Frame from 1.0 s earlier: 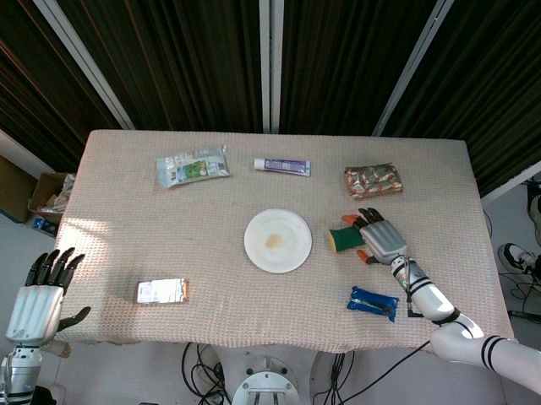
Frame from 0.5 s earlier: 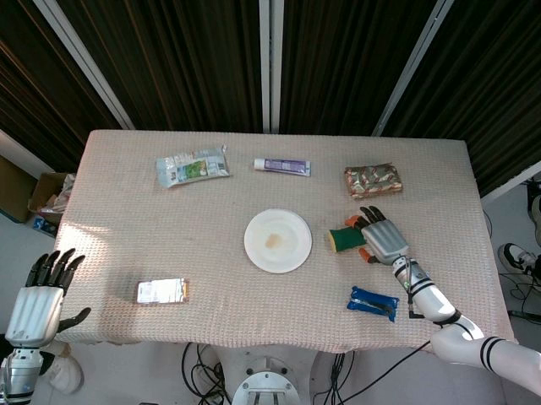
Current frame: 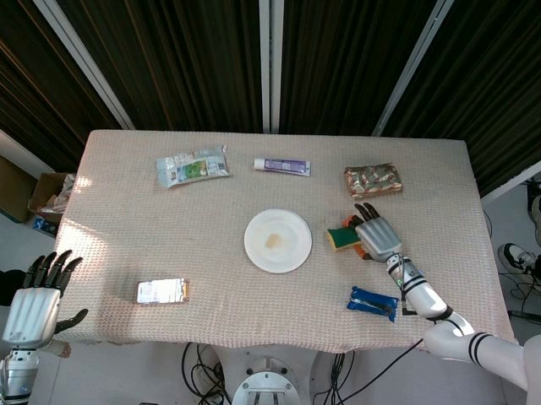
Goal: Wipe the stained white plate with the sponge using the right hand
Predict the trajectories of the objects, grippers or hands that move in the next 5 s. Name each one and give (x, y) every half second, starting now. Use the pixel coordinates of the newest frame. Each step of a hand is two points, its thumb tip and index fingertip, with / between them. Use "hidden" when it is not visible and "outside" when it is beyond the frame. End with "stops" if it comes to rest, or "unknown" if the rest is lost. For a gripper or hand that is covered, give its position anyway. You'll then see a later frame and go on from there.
green and yellow sponge: (347, 237) (347, 239) (324, 230) (284, 238) (287, 232) (287, 232) (277, 231) (281, 230) (291, 222) (320, 217) (338, 215)
left robot hand: (87, 311)/(82, 258) (86, 311)/(81, 259) (86, 312)/(80, 260) (81, 315)/(74, 263) (80, 315)/(72, 264) (79, 316)/(71, 266) (79, 317)/(70, 266) (78, 317)/(68, 267) (78, 317)/(69, 266) (82, 317)/(72, 266) (83, 316)/(73, 264)
right robot hand: (355, 246)/(343, 224) (355, 246)/(344, 224) (328, 239)/(315, 220) (283, 248)/(268, 230) (285, 243)/(271, 228) (285, 245)/(271, 235) (274, 245)/(260, 235) (277, 243)/(263, 234) (288, 235)/(274, 224) (321, 228)/(308, 210) (364, 232)/(354, 196)

